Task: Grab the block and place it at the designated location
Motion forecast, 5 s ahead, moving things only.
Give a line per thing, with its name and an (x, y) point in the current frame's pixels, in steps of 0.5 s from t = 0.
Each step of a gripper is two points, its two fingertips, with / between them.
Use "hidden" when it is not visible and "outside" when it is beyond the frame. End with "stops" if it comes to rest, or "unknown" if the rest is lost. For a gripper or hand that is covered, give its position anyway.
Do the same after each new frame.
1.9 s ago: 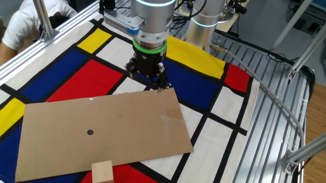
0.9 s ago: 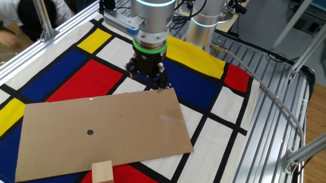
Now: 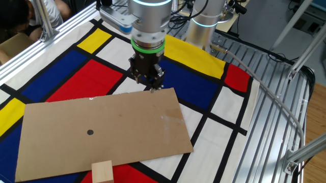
robot gripper: (139, 82)/(152, 92) (143, 84)/(148, 90) (145, 84)/(147, 90) (145, 84)/(147, 90) (145, 84)/(147, 90) (145, 84)/(147, 90) (145, 86)/(147, 91) (145, 86)/(146, 92) (145, 86)/(146, 92) (128, 109)/(130, 116) (113, 132)/(114, 139)

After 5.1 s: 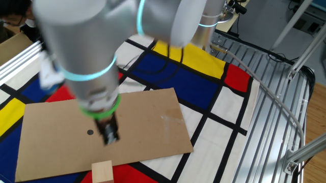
robot gripper: (110, 137)/(111, 144) (99, 168)/(100, 175) (101, 162)/(102, 170) (101, 166)/(102, 174) (100, 170)/(101, 177) (98, 168)/(100, 179) (95, 165)/(98, 182) (97, 161)/(100, 182) (99, 159)/(103, 182) stops

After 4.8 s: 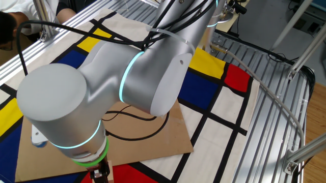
wooden block: (103, 175) (103, 175) (103, 175) (103, 175) (103, 175) (103, 174) (103, 172) (103, 170) (103, 168) (101, 164) (98, 159)
robot gripper: (99, 158)/(102, 182) (99, 160)/(103, 182) (100, 161)/(104, 182) (101, 162)/(104, 182) (100, 162)/(103, 182) (100, 164)/(103, 182) (100, 164)/(103, 182) (100, 162)/(102, 182) (99, 161)/(102, 182) (99, 159)/(102, 181) (96, 155)/(99, 177)

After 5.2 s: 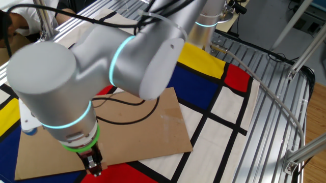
wooden block: (96, 157) (89, 151) (93, 142) (92, 138) stops
robot gripper: (94, 153)/(97, 174) (89, 148)/(91, 169) (92, 137)/(94, 157) (91, 133)/(94, 152) stops

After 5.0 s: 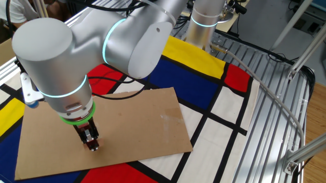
wooden block: (93, 136) (91, 139) (89, 136) (89, 131) (89, 128) stops
robot gripper: (92, 131)/(94, 150) (90, 134)/(92, 153) (88, 131)/(90, 150) (87, 126)/(89, 145) (88, 124)/(90, 142) stops

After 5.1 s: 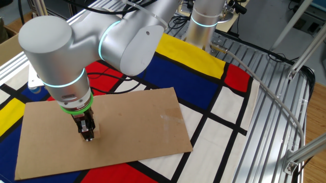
robot gripper: (88, 123)/(90, 140) (88, 123)/(90, 140) (88, 123)/(90, 140) (88, 123)/(90, 140) (87, 121)/(89, 141) (86, 116)/(88, 144) (86, 115)/(88, 142) (84, 112)/(87, 139) (84, 106)/(87, 134) (86, 101)/(89, 128) (88, 98)/(92, 124)

